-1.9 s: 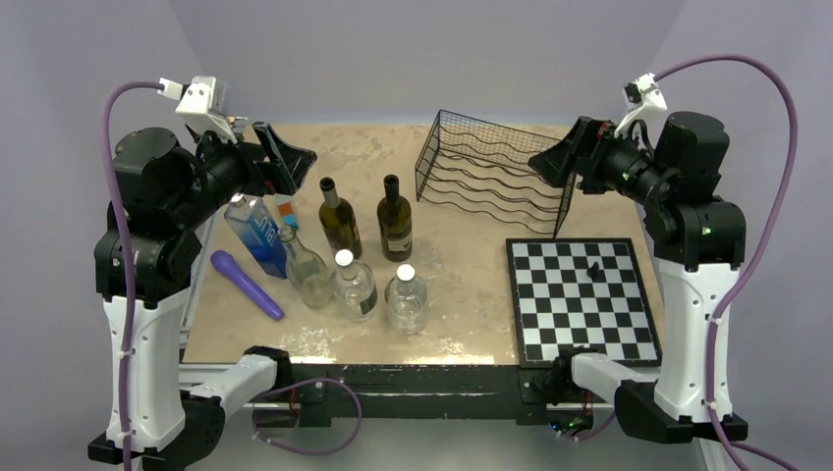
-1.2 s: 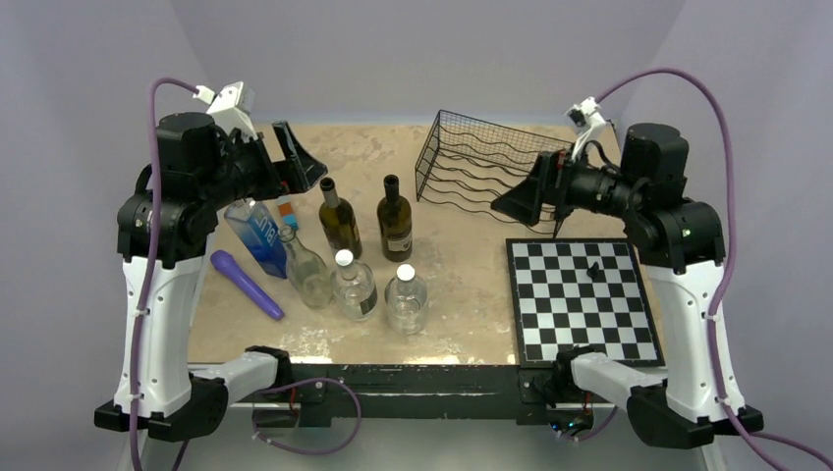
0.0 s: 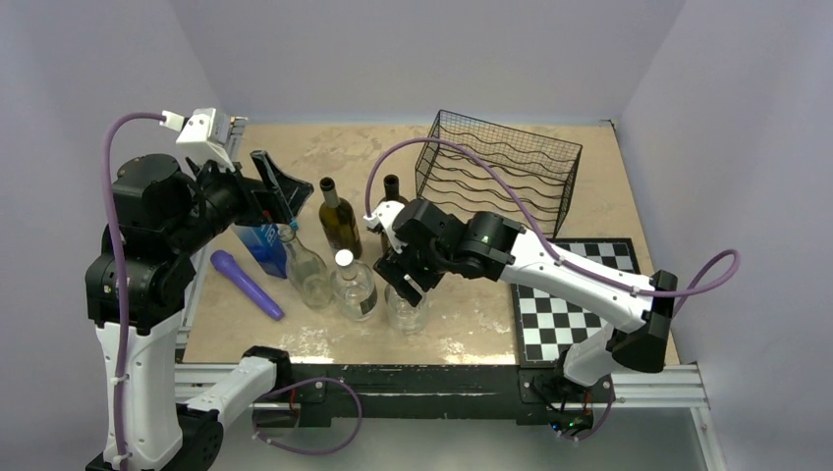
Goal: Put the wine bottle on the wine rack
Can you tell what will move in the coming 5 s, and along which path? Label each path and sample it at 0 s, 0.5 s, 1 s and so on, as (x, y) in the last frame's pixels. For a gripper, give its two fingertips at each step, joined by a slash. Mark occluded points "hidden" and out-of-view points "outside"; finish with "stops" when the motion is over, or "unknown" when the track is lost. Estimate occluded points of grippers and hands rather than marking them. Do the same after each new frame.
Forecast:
clear glass bottle: (406, 301) (406, 301) (411, 298) (423, 288) (432, 290) (446, 295) (456, 295) (460, 292) (458, 285) (447, 276) (441, 271)
robot's left gripper: (270, 184)/(312, 185) (292, 180)/(327, 192) (317, 200)/(342, 227) (364, 224)/(381, 247) (423, 260)/(444, 288) (434, 288)/(452, 313) (441, 298)/(453, 312) (438, 291)/(448, 299) (437, 277)/(450, 285) (420, 246)/(439, 258) (407, 240)/(428, 250)
robot's right gripper: (401, 293)/(423, 263) (398, 291)/(413, 271) (409, 279)/(419, 268) (448, 259)/(458, 255) (465, 274)/(472, 274) (487, 283)/(495, 285) (491, 291)/(498, 293) (493, 302)/(501, 304) (479, 321)/(489, 320) (468, 321)/(480, 317) (463, 331)/(476, 325)

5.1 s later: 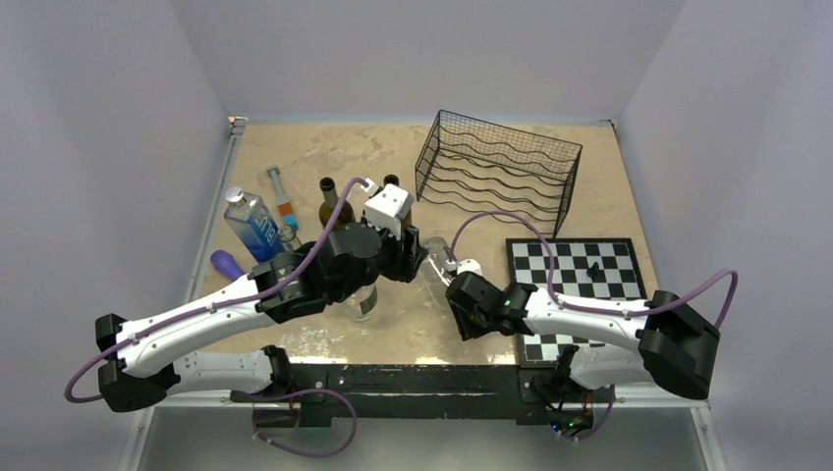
clear glass bottle: (440, 271) (439, 269) (444, 263) (457, 268) (473, 269) (485, 222) (532, 166) (537, 154) (543, 157) (554, 158) (560, 160)
robot's left gripper: (405, 239)/(426, 250) (400, 237)/(422, 248) (398, 237)/(420, 248) (394, 235)/(414, 245) (392, 233)/(413, 243) (383, 222)/(404, 232) (381, 203)/(408, 217) (383, 204)/(419, 226) (364, 193)/(404, 219) stops
robot's right gripper: (462, 330)/(475, 324) (453, 321)/(476, 312) (453, 311)/(466, 307) (467, 312)/(480, 308) (486, 316)/(499, 312) (494, 275)/(509, 271) (528, 220)/(543, 220) (525, 197)/(539, 198) (531, 197)/(545, 197) (543, 193)/(557, 193) (540, 187)/(570, 188)

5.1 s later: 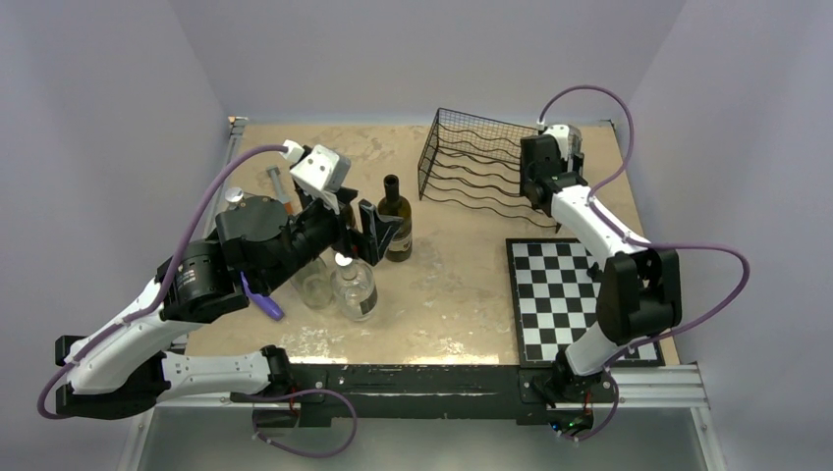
clear bottle with dark label: (354, 288) (354, 288) (354, 288) (354, 288) (354, 288) (354, 288) (354, 288) (361, 290) (394, 304) (411, 304) (411, 294)
robot's left gripper: (358, 193)/(401, 219) (346, 192)/(390, 216) (340, 170)/(387, 197) (268, 186)/(311, 207) (237, 213)/(278, 233) (231, 232)/(269, 249) (247, 241)/(286, 254) (253, 255)/(291, 267) (308, 276)/(343, 294) (360, 293)/(391, 313) (365, 298)/(397, 314)
robot's right gripper: (539, 186)/(574, 188) (530, 150)/(575, 151) (464, 219)/(496, 195) (381, 271)/(407, 241) (328, 283)/(360, 255) (340, 278)/(365, 259) (343, 278)/(361, 263) (351, 278)/(363, 268) (394, 286)/(406, 276) (416, 283)/(429, 276) (420, 271)/(433, 270)

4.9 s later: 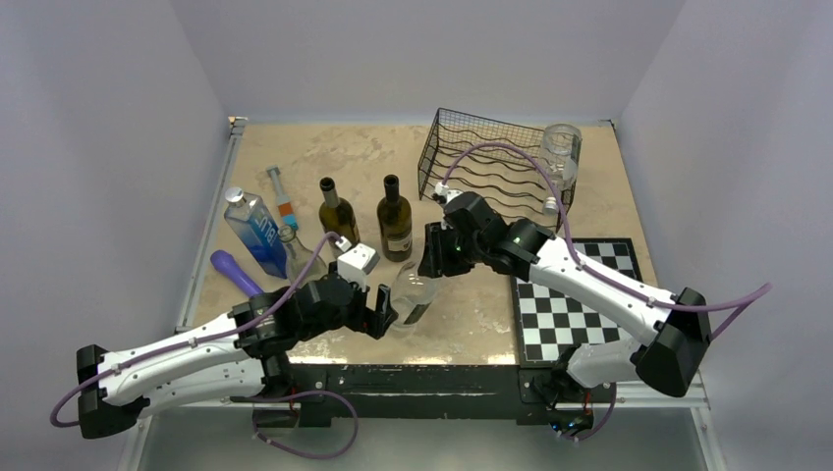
clear bottle with dark label: (413, 295) (406, 291) (402, 295) (400, 297) (400, 298) (402, 296) (400, 292) (397, 290) (391, 284) (393, 284) (416, 293)
robot's left gripper: (365, 297)/(396, 314) (364, 299)/(396, 313) (365, 304)/(396, 318) (359, 307)/(390, 321) (358, 303)/(390, 314) (354, 302)/(387, 312) (349, 286)/(384, 295) (336, 277)/(373, 285) (329, 278)/(366, 287) stops
robot's right gripper: (420, 272)/(433, 270) (421, 276)/(432, 276) (429, 286)/(438, 284) (429, 298)/(436, 293) (438, 340)/(446, 335) (438, 352)/(447, 344) (434, 342)/(449, 330) (422, 334)/(439, 320) (412, 325)/(422, 317) (412, 324)/(422, 316) (445, 334)/(455, 326)

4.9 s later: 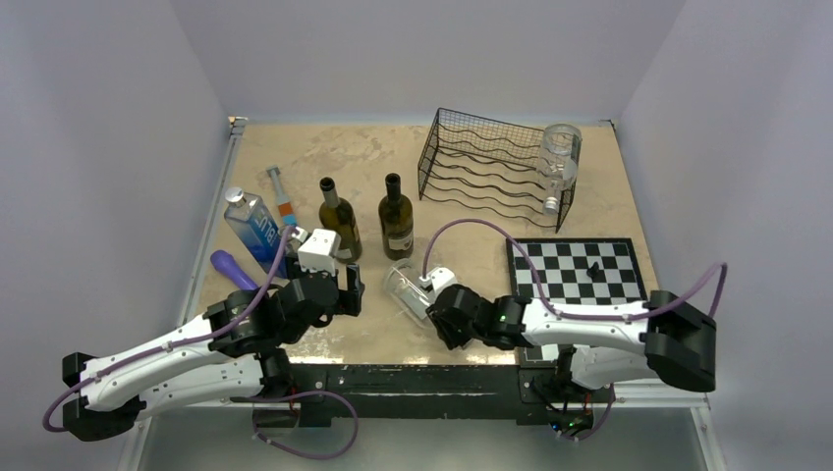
clear bottle with dark label: (413, 294) (445, 285) (481, 216) (511, 153) (512, 143) (518, 147) stops
robot's left gripper: (324, 277)/(362, 285) (329, 274)/(367, 283) (331, 264)/(370, 272) (329, 258)/(369, 268) (330, 261)/(369, 273) (328, 263)/(368, 275) (326, 263)/(366, 275) (325, 264)/(365, 276) (318, 261)/(358, 272) (299, 242)/(339, 256) (275, 248)/(312, 262)
robot's right gripper: (440, 333)/(450, 325) (476, 327)/(487, 318) (496, 265)/(511, 259) (510, 203)/(525, 202) (503, 180)/(518, 181) (504, 177)/(518, 177) (508, 173)/(521, 173) (502, 172)/(531, 175) (493, 137)/(536, 137) (421, 192)/(451, 164) (377, 205)/(403, 183)

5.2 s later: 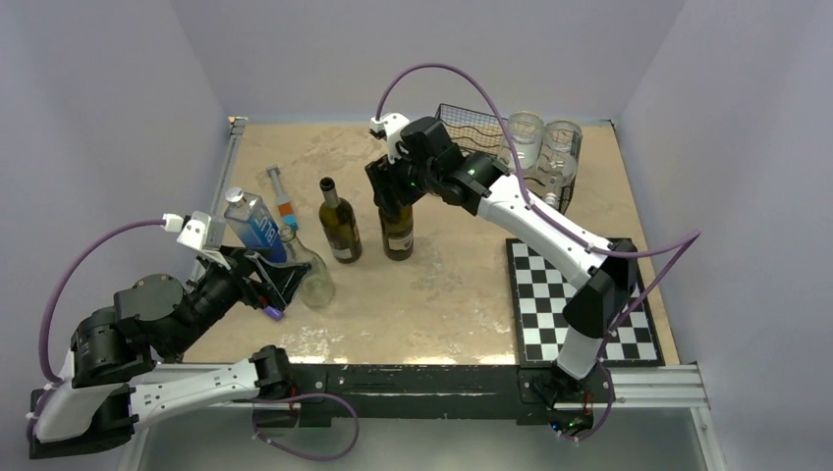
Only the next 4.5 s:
dark green wine bottle: (396, 223) (395, 225) (412, 251) (421, 270) (415, 277) (412, 274) (412, 264) (420, 256) (424, 263) (426, 265)
robot's left gripper: (273, 250)/(310, 263) (277, 251)/(313, 265) (351, 252)/(385, 278) (396, 270)/(422, 303) (416, 280)/(431, 313) (408, 275)/(424, 308) (389, 249)/(406, 286) (393, 230)/(404, 268) (396, 226)/(403, 263) (405, 226)/(406, 261)
robot's right gripper: (377, 202)/(400, 184) (388, 195)/(398, 187) (409, 217)/(419, 209) (439, 230)/(448, 221) (427, 230)/(435, 222) (427, 229)/(435, 220) (427, 235)/(452, 210) (466, 223)/(497, 194) (467, 245)/(499, 216) (459, 285)/(483, 258)

